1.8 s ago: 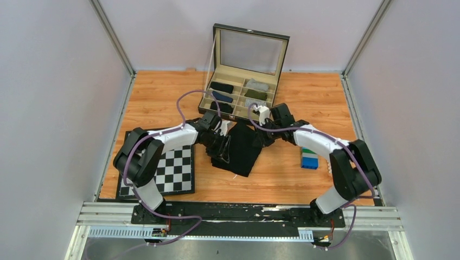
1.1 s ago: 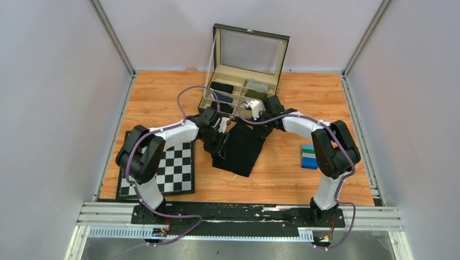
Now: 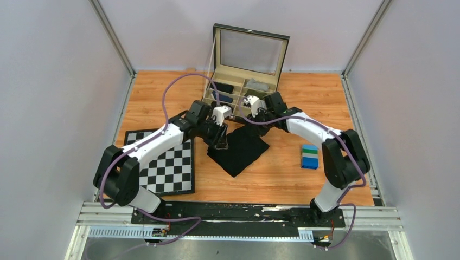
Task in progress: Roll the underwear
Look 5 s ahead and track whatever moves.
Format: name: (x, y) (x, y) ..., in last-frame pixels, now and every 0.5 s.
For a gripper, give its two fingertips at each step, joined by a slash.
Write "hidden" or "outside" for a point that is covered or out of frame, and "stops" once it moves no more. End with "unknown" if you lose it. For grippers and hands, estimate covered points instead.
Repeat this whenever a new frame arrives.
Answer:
robot's left gripper: (223, 144)/(227, 147) (223, 152)/(229, 153) (219, 142)/(224, 145) (222, 139)/(226, 143) (239, 156)/(241, 161) (258, 161)/(259, 168) (254, 155)/(255, 162) (243, 152)/(243, 159) (238, 159)/(238, 166) (232, 163)/(232, 170) (228, 165)/(228, 169)
robot's right gripper: (249, 134)/(250, 133) (252, 137)/(253, 137) (259, 147)/(263, 145) (264, 131)/(269, 128) (277, 137)/(286, 136) (267, 146)/(273, 151) (260, 149)/(264, 156) (262, 149)/(266, 153) (270, 149)/(273, 148) (275, 155)/(277, 152) (263, 158)/(267, 154)

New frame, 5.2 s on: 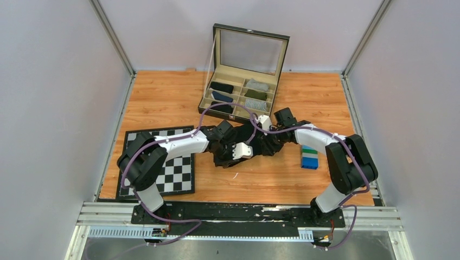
robot's left gripper: (226, 164)/(226, 166) (225, 163)/(225, 164) (223, 166)/(223, 167) (218, 159)/(219, 167) (221, 145)/(225, 150) (219, 146)/(224, 150) (222, 148)/(227, 152) (217, 136)/(220, 147) (208, 148)/(210, 156) (210, 141)/(213, 149) (211, 141)/(214, 149)
robot's right gripper: (263, 154)/(266, 149) (259, 150)/(262, 147) (262, 160)/(264, 158) (261, 152)/(263, 148) (247, 145)/(249, 142) (248, 144)/(252, 141) (251, 146)/(256, 144) (271, 133)/(277, 126) (265, 161)/(265, 155) (261, 164)/(260, 159) (261, 165)/(259, 160)

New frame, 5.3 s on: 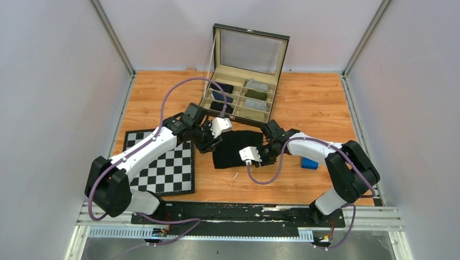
black underwear: (238, 149) (238, 148) (238, 148) (238, 147) (238, 147) (238, 147) (239, 149) (241, 153) (244, 154) stops
robot's left gripper: (210, 142)/(214, 150) (213, 159)/(212, 167) (219, 165)/(216, 172) (218, 164)/(216, 168) (218, 163)/(216, 168) (217, 165)/(214, 168) (214, 166)/(214, 166) (218, 167)/(218, 167) (226, 153)/(226, 153) (228, 143)/(228, 143) (231, 141)/(231, 141)
robot's right gripper: (259, 165)/(257, 160) (258, 163)/(258, 163) (257, 165)/(256, 164) (257, 165)/(256, 164) (257, 165)/(256, 164) (256, 165)/(256, 164) (259, 168)/(259, 167) (263, 174)/(263, 173) (266, 162)/(266, 162) (268, 155)/(268, 155) (270, 157)/(270, 156)

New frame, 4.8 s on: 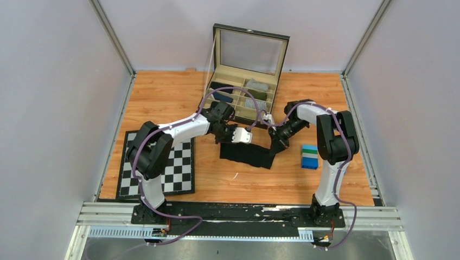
robot's left gripper: (230, 142)/(230, 142) (233, 139)/(233, 139) (229, 113)/(231, 122) (222, 147)/(227, 151) (222, 155)/(228, 156) (224, 142)/(229, 144) (222, 132)/(227, 136) (246, 158)/(249, 168) (254, 163)/(258, 172) (257, 165)/(262, 177) (258, 169)/(258, 172)
robot's right gripper: (270, 155)/(270, 155) (270, 157)/(270, 156) (278, 148)/(282, 142) (265, 151)/(269, 141) (267, 153)/(270, 147) (265, 164)/(266, 163) (262, 163)/(266, 161) (291, 138)/(300, 134) (297, 139)/(307, 135) (297, 138)/(306, 135) (300, 134)/(309, 130)

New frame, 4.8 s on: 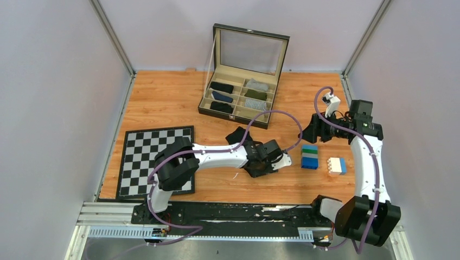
black underwear: (247, 151) (246, 155) (244, 159) stops
robot's left gripper: (257, 167)/(259, 174) (251, 170)/(251, 170) (244, 168)/(244, 169) (243, 171)/(243, 171) (244, 172)/(244, 172) (244, 171)/(244, 171) (233, 155)/(235, 157) (220, 145)/(221, 153) (237, 163)/(234, 171) (239, 168)/(235, 175) (238, 168)/(234, 176)
robot's right gripper: (299, 135)/(308, 132) (295, 142)/(302, 135) (262, 173)/(261, 159) (249, 183)/(248, 165) (247, 189)/(246, 169) (245, 176)/(246, 170) (244, 171)/(244, 170) stops

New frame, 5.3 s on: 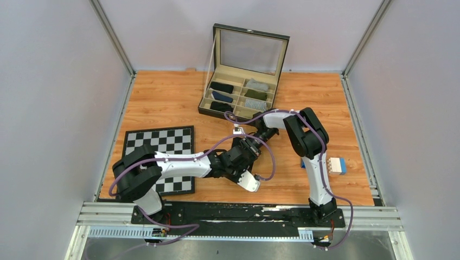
black underwear: (241, 159) (242, 155) (242, 158) (242, 160) (242, 162) (240, 166) stops
robot's left gripper: (237, 170)/(236, 172) (237, 173)/(237, 173) (241, 168)/(241, 168) (241, 169)/(241, 169) (241, 169)/(241, 169) (235, 167)/(235, 168) (205, 122)/(211, 132) (217, 139)/(218, 151) (235, 170)/(231, 182) (238, 173)/(235, 183) (237, 175)/(237, 176)
robot's right gripper: (243, 168)/(244, 168) (276, 133)/(282, 125) (281, 144)/(288, 132) (255, 180)/(252, 170) (247, 175)/(244, 164) (241, 171)/(240, 168) (242, 178)/(242, 176) (241, 174)/(241, 173) stops

